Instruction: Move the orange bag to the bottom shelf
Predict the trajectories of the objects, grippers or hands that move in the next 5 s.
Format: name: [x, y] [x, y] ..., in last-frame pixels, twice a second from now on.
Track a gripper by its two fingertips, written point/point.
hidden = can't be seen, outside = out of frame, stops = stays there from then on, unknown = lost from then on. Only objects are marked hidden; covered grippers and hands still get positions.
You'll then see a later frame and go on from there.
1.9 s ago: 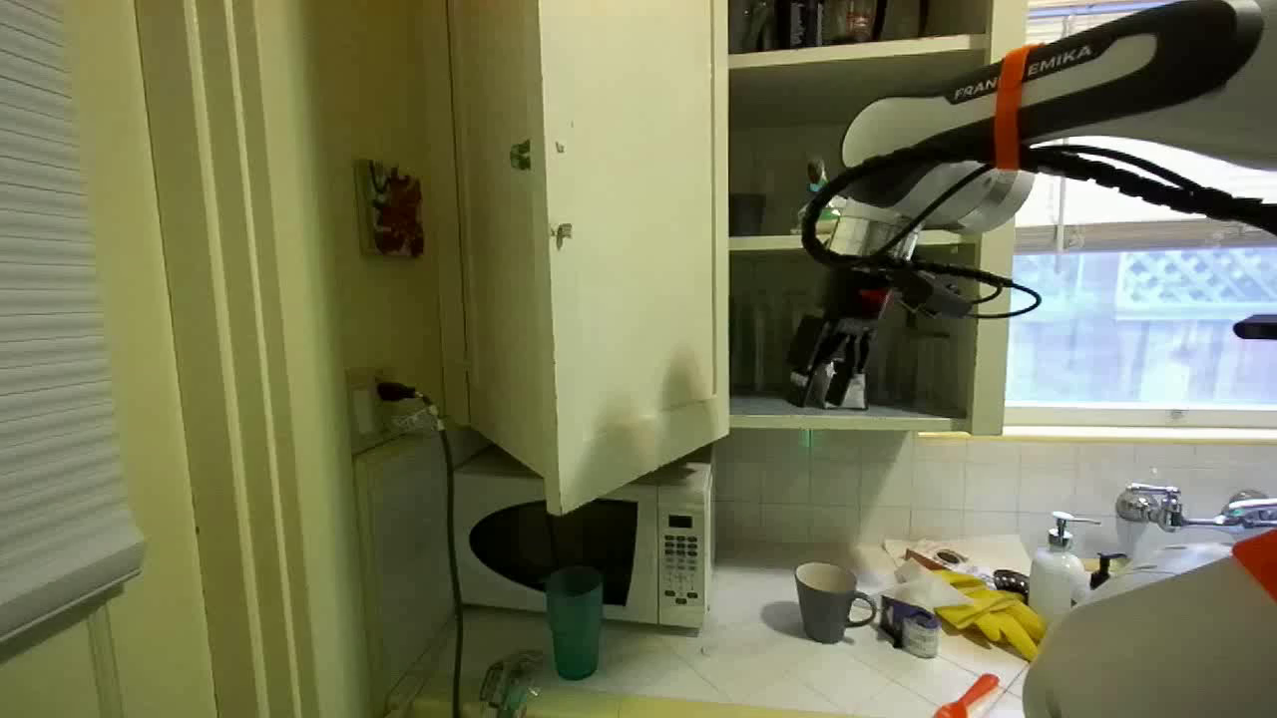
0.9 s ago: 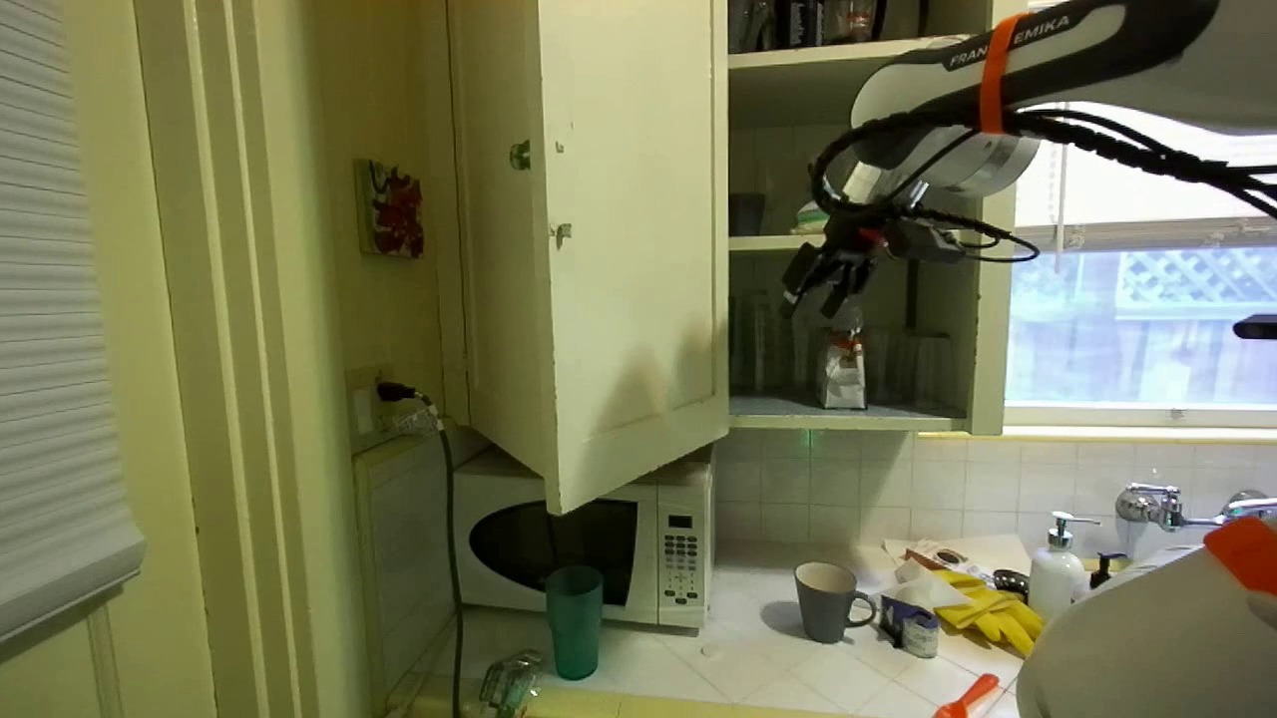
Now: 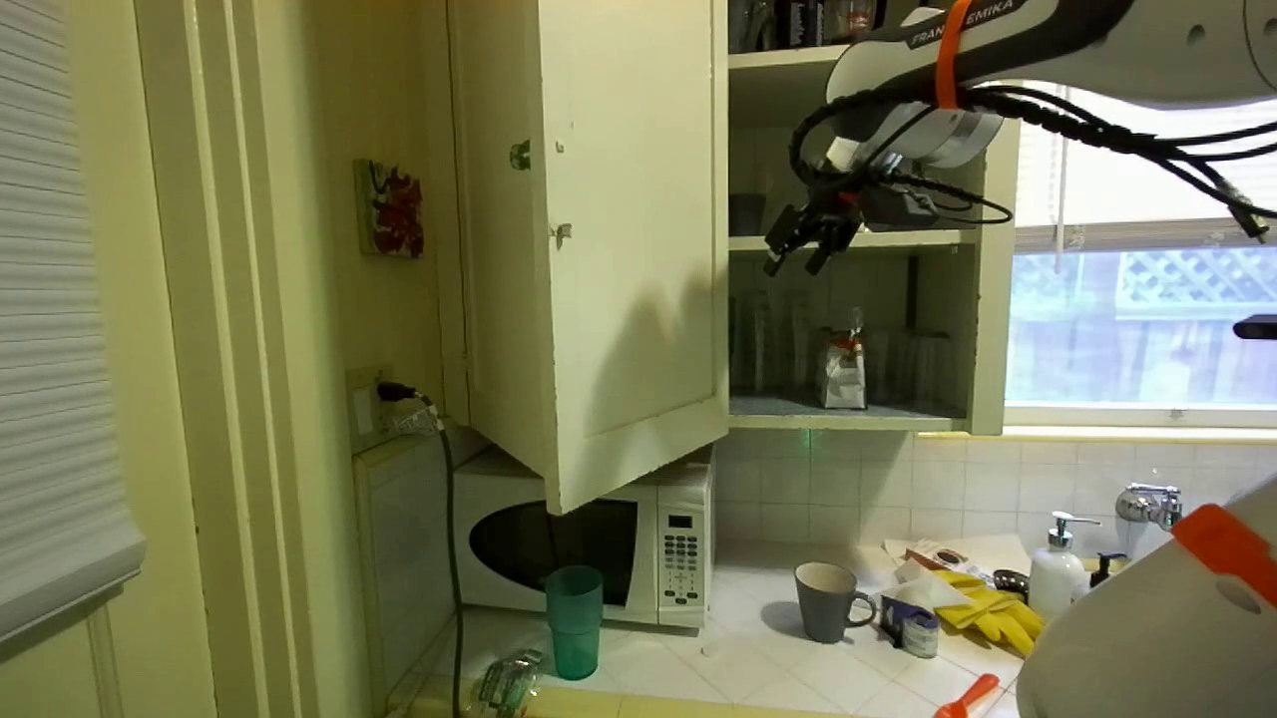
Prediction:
gripper: [810, 273]/[772, 276] [817, 256]/[777, 256] [819, 242]/[777, 239] [811, 233]/[770, 226] [807, 227]/[768, 218] [798, 218]/[761, 205] [777, 224]/[744, 209] [764, 223]/[733, 208] [759, 221]/[730, 208] [751, 223]/[726, 206] [744, 225]/[719, 209]

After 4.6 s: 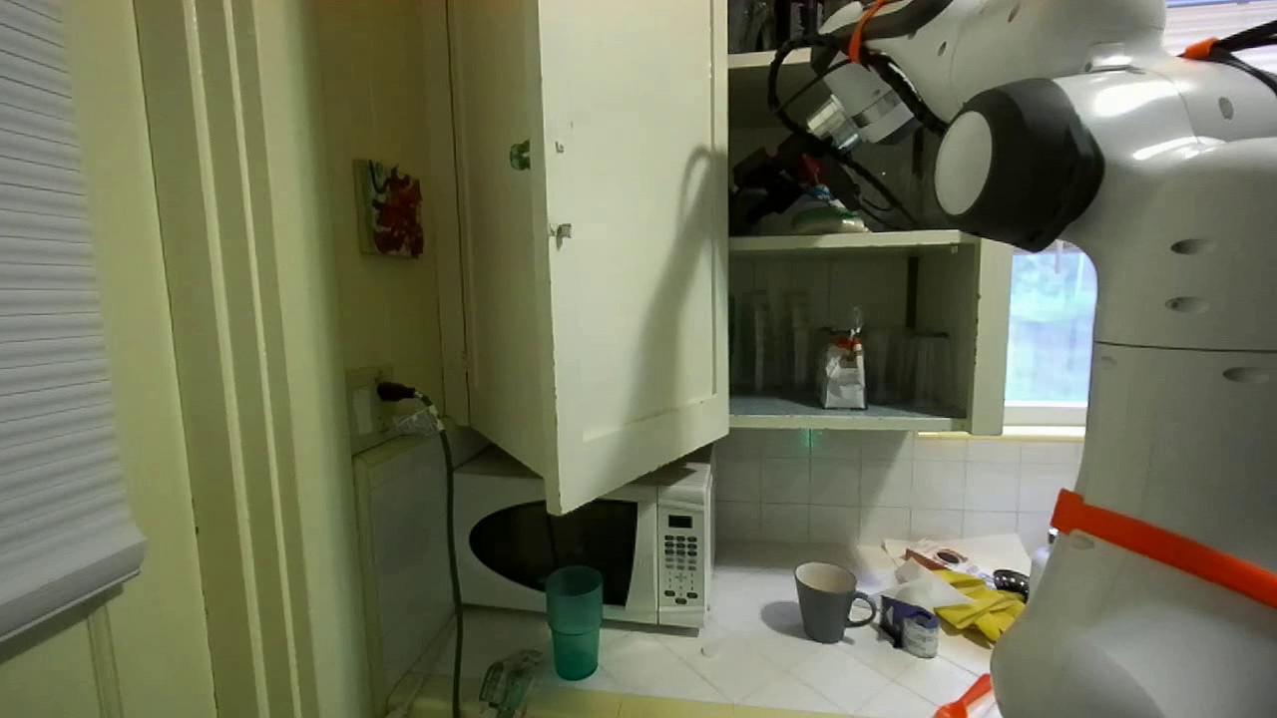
gripper: [750, 222]/[725, 206] [743, 225]/[718, 209] [737, 225]/[713, 208] [733, 224]/[709, 206] [732, 224]/[707, 206] [730, 226]/[705, 208] [728, 230]/[703, 210] [726, 232]/[701, 210] [724, 232]/[700, 210] [700, 230]/[691, 220] [693, 225]/[693, 225]

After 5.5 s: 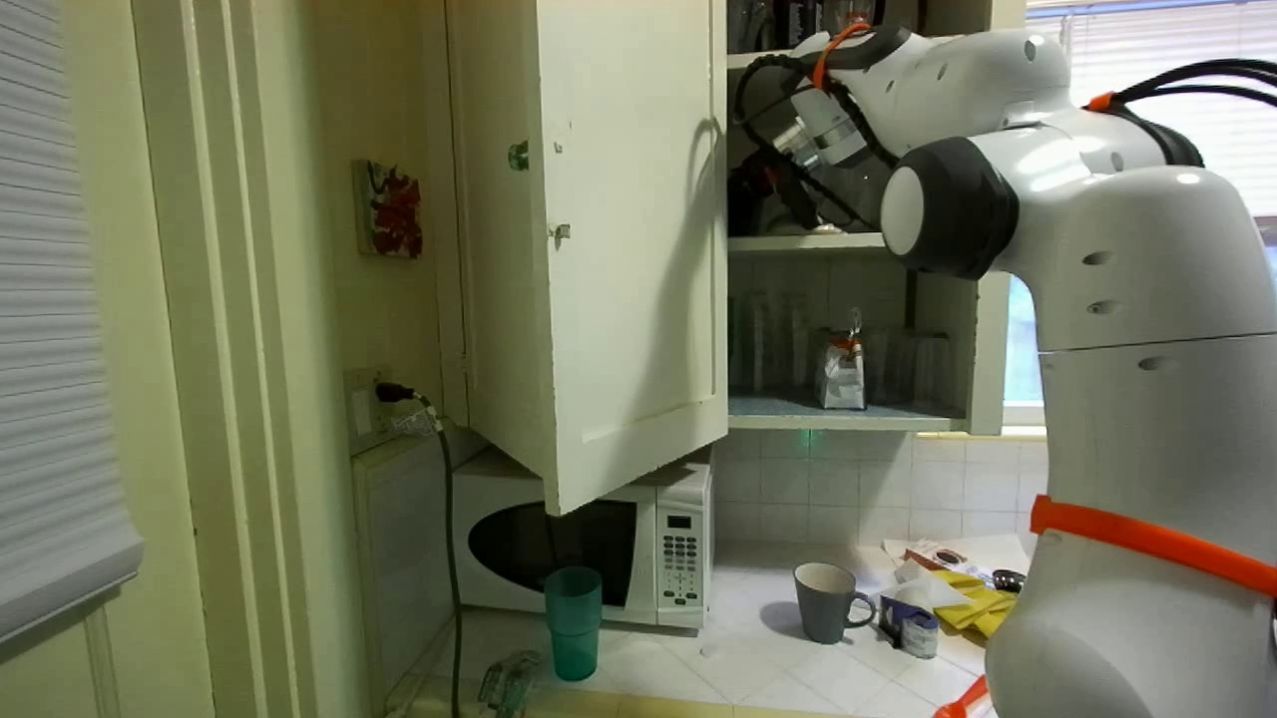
gripper: [694, 225]/[694, 225] [697, 223]/[697, 223] [703, 225]/[703, 224] [720, 221]/[720, 221] [738, 220]/[737, 219] [746, 219]/[746, 219] [752, 214]/[733, 208] [763, 216]/[728, 204] [756, 218]/[722, 205] [746, 222]/[713, 209] [730, 221]/[714, 214]

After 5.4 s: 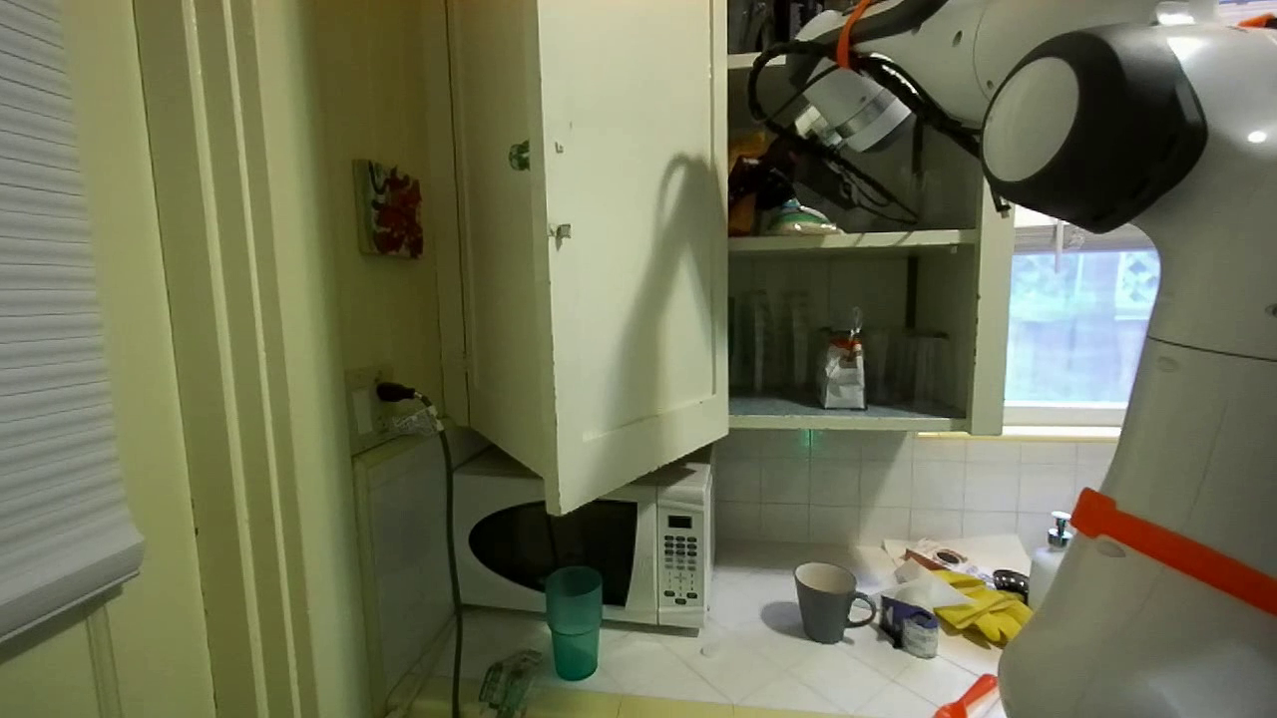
orange bag: [726, 184] [747, 173] [760, 170] [789, 168] [812, 178] [820, 210] [820, 254] [826, 287] [828, 308] [826, 328] [817, 338]
gripper: [736, 217]/[724, 212] [755, 202]/[744, 197] [770, 201]/[760, 195] [796, 200]/[785, 193] [827, 213]/[817, 207] [833, 245]/[823, 240] [838, 290]/[827, 288] [846, 321]/[835, 321] [846, 341]/[834, 342] [842, 357]/[828, 357] [834, 371]/[820, 371]

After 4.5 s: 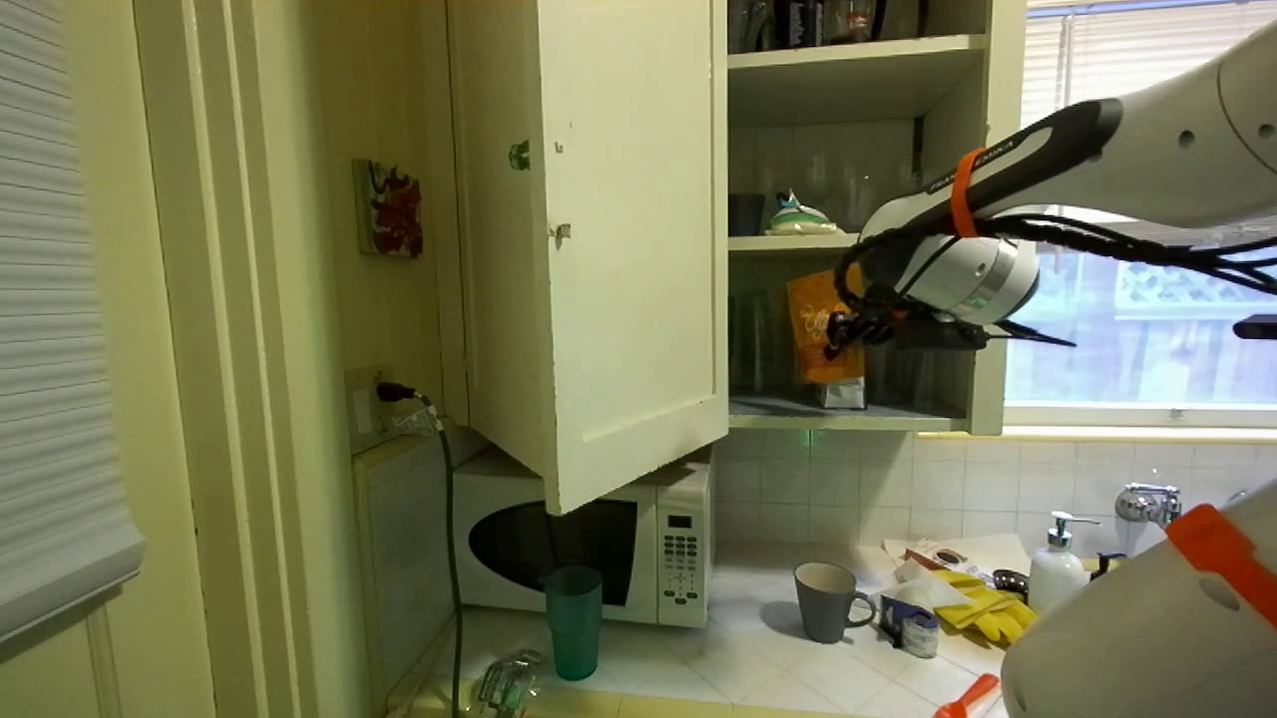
orange bag: [826, 327] [818, 337] [809, 347] [804, 354] stops
gripper: [842, 356]/[828, 356] [835, 370]/[821, 370] [816, 383]/[801, 382] [808, 382]/[793, 382] [822, 383]/[787, 383] [826, 376]/[780, 374] [837, 364]/[789, 361] [841, 359]/[793, 355] [854, 350]/[805, 345] [869, 344]/[817, 340] [877, 343]/[823, 339]

